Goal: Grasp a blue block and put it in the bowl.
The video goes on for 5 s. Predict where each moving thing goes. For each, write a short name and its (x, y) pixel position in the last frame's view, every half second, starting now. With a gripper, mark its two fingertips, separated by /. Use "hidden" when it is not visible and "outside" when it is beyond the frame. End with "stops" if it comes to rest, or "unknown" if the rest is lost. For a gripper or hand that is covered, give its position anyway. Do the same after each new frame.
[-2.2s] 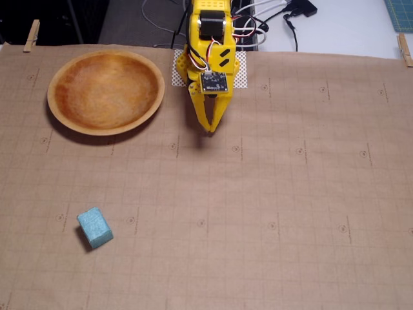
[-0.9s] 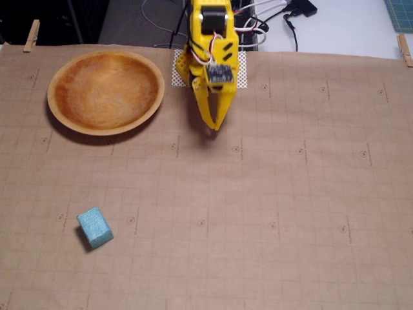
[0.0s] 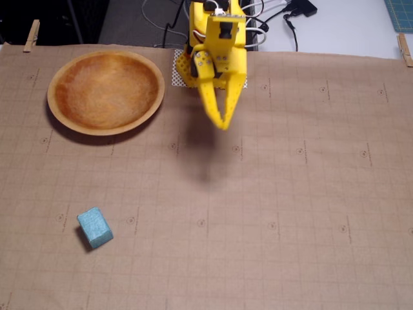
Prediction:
gripper: (221, 131)/(221, 131) (165, 167)/(165, 167) (142, 180)/(142, 180) (142, 184)/(114, 164) (135, 202)/(102, 179) (136, 220)/(102, 201) (132, 222)/(99, 201) (128, 220)/(98, 199) (130, 236)/(91, 210) (130, 253)/(88, 229) (121, 248)/(81, 223)

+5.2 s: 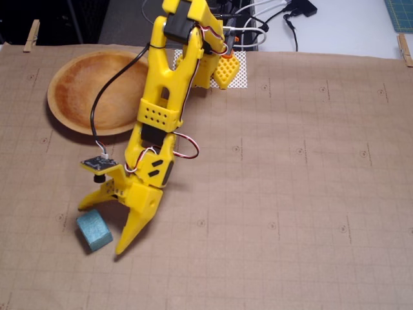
blue block: (94, 230) (94, 230) (90, 228) (94, 231) (103, 231) (93, 198) (78, 157) (30, 132) (29, 109) (38, 102) (44, 101)
gripper: (118, 246)/(79, 221) (105, 241)/(69, 215) (99, 242)/(69, 218) (97, 247)/(84, 236) (101, 246)/(87, 235) (122, 232)/(102, 225) (80, 173)/(63, 161) (26, 147)/(18, 133) (24, 123)/(20, 108) (31, 114)/(28, 98) (42, 117)/(38, 101)

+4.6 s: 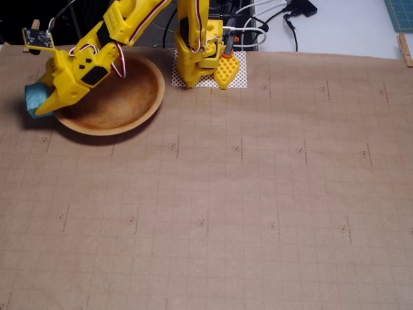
blue block: (40, 100) (45, 101) (58, 97) (64, 96) (68, 109) (73, 117) (77, 83) (90, 90) (97, 99) stops
wooden bowl: (106, 92) (110, 90) (122, 86) (124, 85) (123, 86) stops
gripper: (33, 114)/(31, 99) (46, 116)/(41, 100) (64, 111)/(58, 95) (68, 105)/(61, 90) (68, 124)/(59, 109) (79, 132)/(68, 117) (81, 95)/(74, 80) (98, 102)/(91, 87) (106, 113)/(97, 99) (109, 115)/(95, 96) (108, 113)/(94, 93)

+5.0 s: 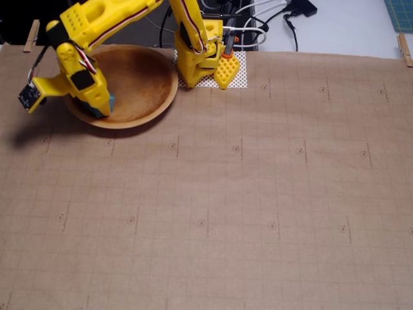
gripper: (108, 113)/(94, 93) (119, 102)/(98, 73) (120, 80)/(96, 50) (129, 76)/(92, 47) (181, 99)/(126, 84) (260, 117)/(206, 122) (291, 149)/(274, 154) (238, 179)/(238, 179) (208, 170)/(208, 170) (206, 158)/(206, 158) (207, 142)/(207, 142)

